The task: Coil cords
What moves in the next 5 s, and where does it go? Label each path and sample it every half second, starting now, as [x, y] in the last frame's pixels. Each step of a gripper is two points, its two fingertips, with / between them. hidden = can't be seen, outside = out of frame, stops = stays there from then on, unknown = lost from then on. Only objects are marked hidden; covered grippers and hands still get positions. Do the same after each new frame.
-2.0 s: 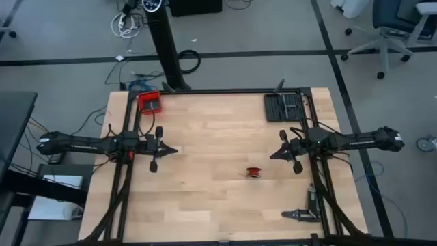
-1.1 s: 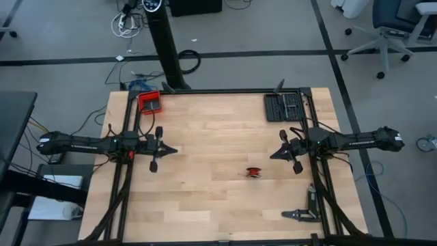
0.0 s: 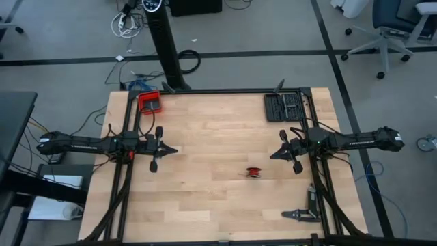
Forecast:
robot's left gripper: [178, 153]/[178, 153] [178, 153]/[178, 153] [178, 153]/[178, 153] [178, 147]/[178, 147] [178, 147]/[178, 147] [178, 146]/[178, 146] [179, 140]/[179, 141] [199, 144]/[199, 144] [222, 151]/[222, 151] [235, 159]/[235, 159] [243, 165]/[242, 167]
robot's right gripper: [270, 158]/[270, 157] [270, 158]/[270, 157] [270, 158]/[270, 157] [270, 158]/[270, 157] [270, 157]/[270, 156] [267, 143]/[267, 143] [266, 141]/[266, 141] [265, 153]/[265, 153] [265, 159]/[265, 159] [264, 162]/[264, 161] [263, 163]/[263, 163]

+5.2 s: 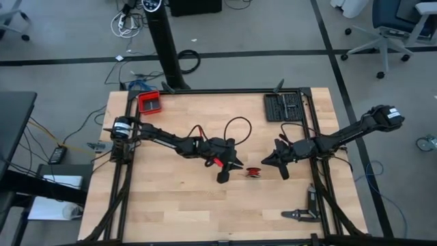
robot's right gripper: [262, 163]/[262, 162] [260, 165]/[260, 164] [264, 169]/[264, 169] [264, 169]/[264, 169] [259, 168]/[259, 168] [259, 167]/[259, 167] [263, 173]/[263, 173] [262, 171]/[262, 171] stops

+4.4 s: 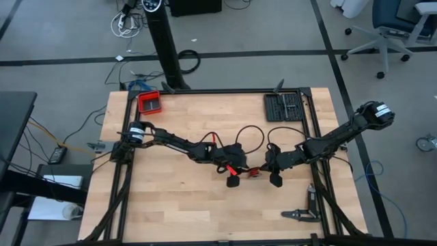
spool of red wire: [254, 172] [254, 172] [254, 172] [252, 170] [251, 162] [247, 160] [244, 163] [236, 154] [230, 149] [228, 148] [227, 146]
robot's left gripper: [249, 168]/[248, 172] [250, 166]/[250, 169] [250, 166]/[250, 169] [248, 168]/[248, 168] [246, 156]/[246, 156] [242, 157]/[242, 157] [238, 158]/[238, 158] [225, 149]/[225, 149] [223, 145]/[223, 145] stops
robot's right gripper: [260, 169]/[260, 169] [259, 169]/[259, 169] [259, 169]/[259, 169] [259, 169]/[259, 169] [261, 153]/[261, 153] [256, 160]/[256, 159] [255, 162]/[255, 162] [248, 163]/[248, 162] [239, 156]/[240, 155] [239, 155]/[240, 153] [239, 152]/[239, 149]

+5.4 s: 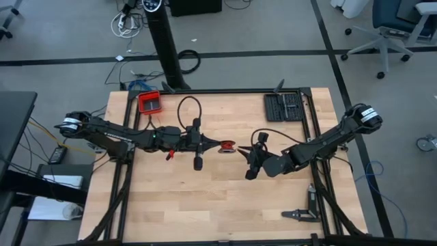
spool of red wire: [227, 147] [227, 147] [227, 146] [227, 141] [226, 132] [228, 142] [216, 125] [219, 123] [225, 137] [214, 132] [200, 118]
robot's left gripper: [220, 144]/[220, 144] [220, 144]/[220, 144] [220, 143]/[220, 143] [220, 140]/[220, 140] [219, 131]/[219, 131] [220, 140]/[220, 140] [209, 124]/[209, 124] [213, 125]/[213, 125] [219, 138]/[219, 138] [206, 129]/[206, 129] [194, 117]/[194, 117]
robot's right gripper: [238, 149]/[239, 147] [236, 149]/[237, 147] [235, 148]/[236, 148] [238, 145]/[238, 145] [230, 163]/[230, 163] [243, 145]/[243, 145] [242, 152]/[242, 152] [229, 169]/[229, 169] [247, 149]/[247, 149] [270, 132]/[270, 132] [265, 152]/[265, 152]

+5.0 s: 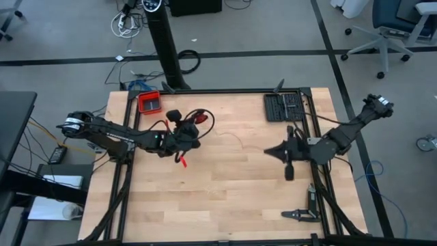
spool of red wire: [200, 118] [212, 126] [224, 134] [218, 139] [206, 137] [200, 124] [204, 138] [199, 148] [191, 144] [196, 126] [211, 115]
robot's left gripper: [194, 117]/[194, 117] [203, 116]/[203, 116] [220, 131]/[220, 131] [212, 140]/[212, 140] [201, 132]/[201, 132] [195, 120]/[195, 120] [203, 142]/[203, 142] [191, 144]/[191, 144] [188, 143]/[188, 143] [191, 125]/[191, 125] [204, 113]/[204, 113]
robot's right gripper: [265, 152]/[265, 152] [263, 182]/[263, 182] [258, 173]/[258, 173] [295, 137]/[295, 137] [292, 132]/[292, 132] [282, 132]/[282, 132] [283, 141]/[283, 141] [284, 142]/[284, 142] [289, 163]/[289, 163] [296, 182]/[296, 182] [283, 192]/[283, 192]

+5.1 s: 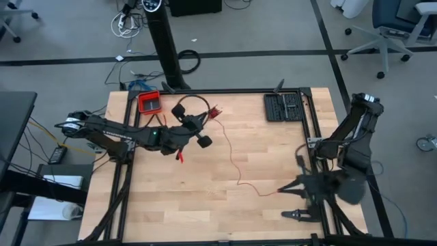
spool of red wire: [214, 113] [220, 114] [226, 114] [232, 120] [237, 128] [240, 131] stops
robot's left gripper: [208, 113]/[208, 113] [217, 107]/[217, 107] [221, 113]/[221, 113] [224, 120]/[224, 120] [229, 128]/[229, 128] [231, 131]/[231, 131] stops
robot's right gripper: [278, 191]/[278, 191] [265, 184]/[265, 182] [260, 161]/[261, 156] [240, 151]/[242, 148] [234, 150]/[236, 146] [235, 149]/[236, 147] [242, 151]/[243, 149] [239, 149]/[240, 147] [242, 152]/[243, 150] stops

